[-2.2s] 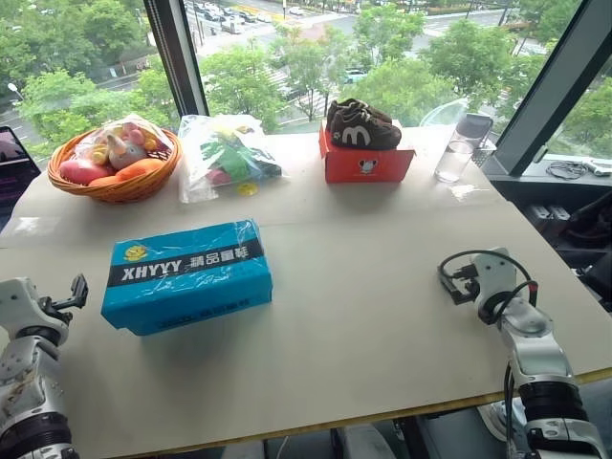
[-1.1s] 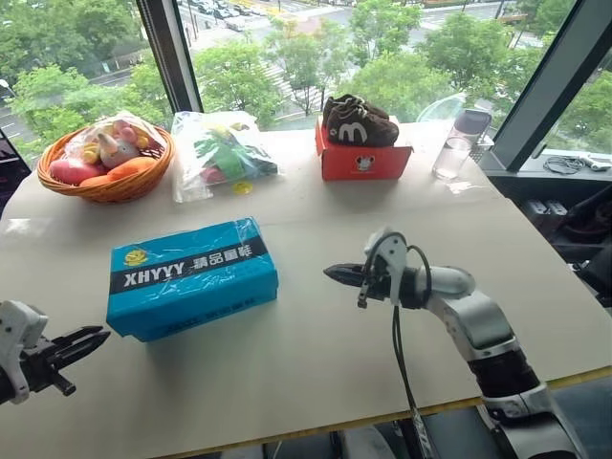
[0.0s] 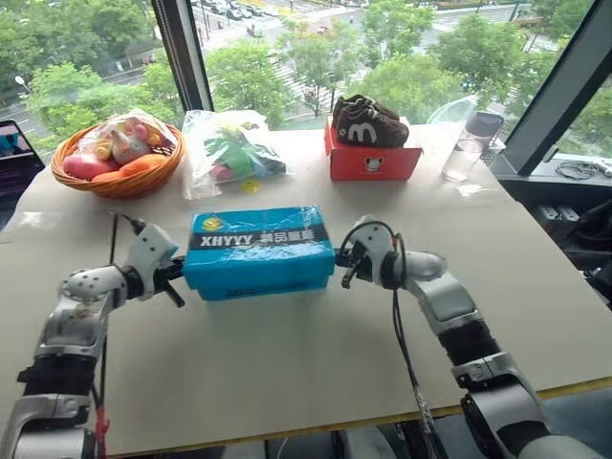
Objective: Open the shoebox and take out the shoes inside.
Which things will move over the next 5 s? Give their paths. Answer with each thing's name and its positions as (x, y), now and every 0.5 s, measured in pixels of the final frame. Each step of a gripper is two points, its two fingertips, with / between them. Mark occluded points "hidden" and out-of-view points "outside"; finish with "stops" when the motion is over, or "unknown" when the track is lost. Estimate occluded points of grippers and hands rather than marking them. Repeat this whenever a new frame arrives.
blue shoebox: (259, 252) (283, 249) (288, 249) (293, 249) (293, 248) (292, 246) (290, 247) (290, 247) (288, 241) (285, 234) (283, 230)
left gripper: (201, 258)/(203, 262) (203, 257)/(205, 261) (179, 258)/(181, 262) (161, 260)/(163, 264) (165, 266)/(167, 270) (170, 280)/(172, 284) (172, 285)/(174, 289) (176, 284)/(178, 288) stops
right gripper: (318, 257)/(319, 253) (348, 277)/(349, 274) (362, 304)/(363, 301) (364, 317)/(366, 314) (328, 279)/(330, 276) (317, 261)/(319, 257) (306, 214)/(308, 210) (302, 254)/(304, 251) (306, 278)/(309, 275) (314, 258)/(317, 255) (308, 229)/(311, 225)

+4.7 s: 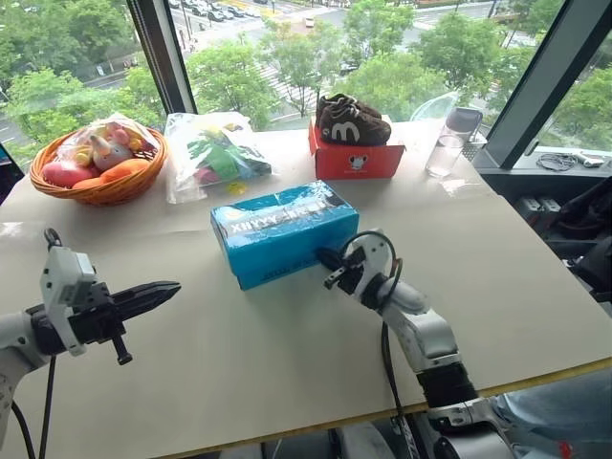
blue shoebox: (284, 233) (283, 229) (277, 222) (277, 229) (277, 230) (277, 230) (277, 230) (277, 230) (276, 227) (282, 221) (288, 223)
white shoe: hidden (283, 235) (283, 235) (283, 235) (283, 235) (283, 235) (283, 235) (283, 235) (285, 223) (287, 205) (318, 181)
white shoe: hidden (267, 223) (267, 223) (267, 223) (267, 223) (267, 223) (267, 223) (267, 223) (268, 221) (274, 219) (280, 222)
left gripper: (180, 282)/(182, 286) (181, 284)/(183, 288) (187, 287)/(189, 291) (194, 287)/(196, 291) (201, 286)/(203, 290) (203, 287)/(205, 291) (203, 284)/(205, 288) (203, 276)/(205, 280) (200, 270)/(202, 274) (200, 263)/(202, 267) (204, 262)/(206, 265)
right gripper: (315, 253)/(318, 251) (303, 212)/(306, 208) (264, 157)/(267, 153) (294, 187)/(297, 183) (275, 210)/(286, 178) (263, 229)/(280, 199) (265, 229)/(280, 207) (270, 225)/(275, 216) (278, 202)/(282, 196) (285, 175)/(288, 170) (323, 149)/(325, 144)

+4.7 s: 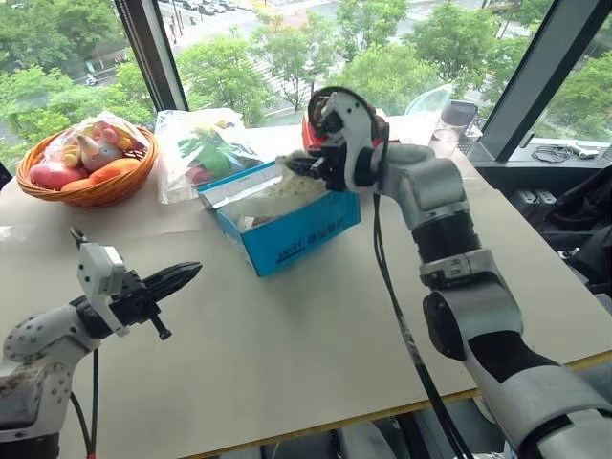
blue shoebox: (284, 219) (291, 226) (298, 233) stops
white shoe: (284, 196) (340, 170) (396, 144) (432, 184) (445, 230) (446, 240) stops
white shoe: (276, 218) (282, 224) (287, 230) stops
left gripper: (200, 262)/(202, 266) (207, 261)/(209, 265) (213, 260)/(216, 264) (225, 273)/(228, 277) (234, 286)/(236, 290) (234, 286)/(236, 290) (234, 286)/(235, 290) stops
right gripper: (286, 164)/(289, 160) (347, 139)/(350, 134) (408, 113)/(411, 108) (438, 158)/(441, 153) (445, 209)/(448, 204) (441, 224)/(454, 217) (422, 221)/(453, 206) (364, 195)/(389, 163) (294, 243)/(311, 213) (294, 242)/(311, 213) (289, 241)/(308, 217)

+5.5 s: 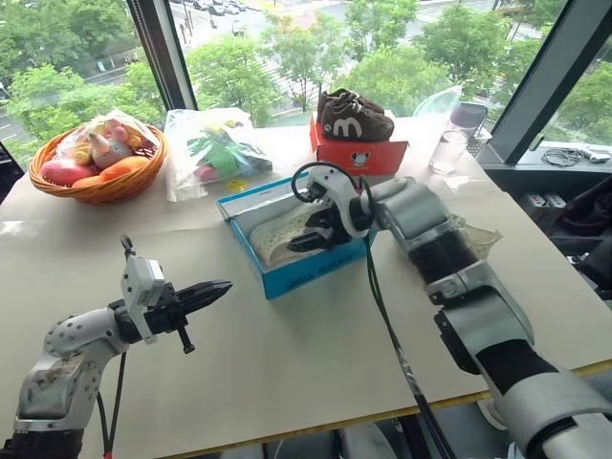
blue shoebox: (300, 235) (300, 235) (299, 236) (293, 234) (292, 232) (294, 231) (294, 231) (294, 231) (294, 231) (291, 221) (296, 219)
white shoe: (290, 232) (290, 232) (288, 233) (283, 234) (282, 233) (284, 231) (284, 231) (285, 231) (287, 231) (292, 216) (312, 185)
right gripper: (287, 247)/(305, 223) (286, 251)/(305, 229) (282, 237)/(293, 226) (282, 221)/(285, 217) (283, 199)/(287, 195) (283, 221)/(299, 206) (273, 243)/(297, 224) (269, 242)/(287, 228) (272, 238)/(278, 232) (279, 216)/(283, 213) (300, 186)/(304, 182)

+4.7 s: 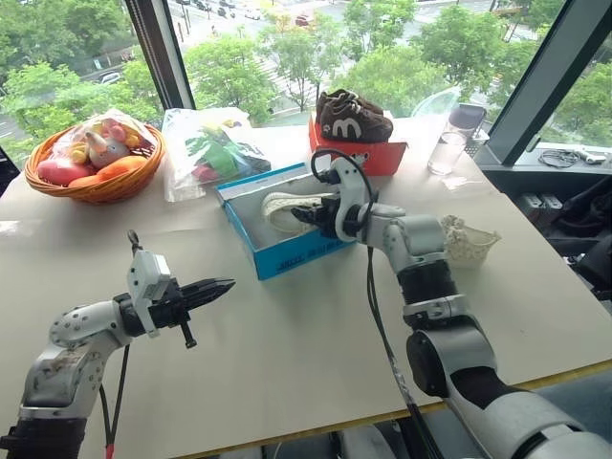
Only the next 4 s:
blue shoebox: (293, 220) (298, 218) (301, 217) (301, 217) (307, 217) stops
white shoe: (305, 212) (317, 167) (359, 128) (454, 120) (468, 212) (455, 279) (455, 291) stops
left gripper: (233, 279)/(235, 283) (233, 278)/(235, 282) (233, 277)/(235, 280) (237, 277)/(239, 280) (248, 281)/(249, 285) stops
right gripper: (291, 211)/(295, 208) (307, 169)/(311, 165) (353, 131)/(357, 126) (453, 115)/(457, 110) (462, 198)/(465, 193) (445, 269)/(448, 265) (457, 276)/(461, 272) (473, 263)/(478, 258) (476, 244)/(480, 240)

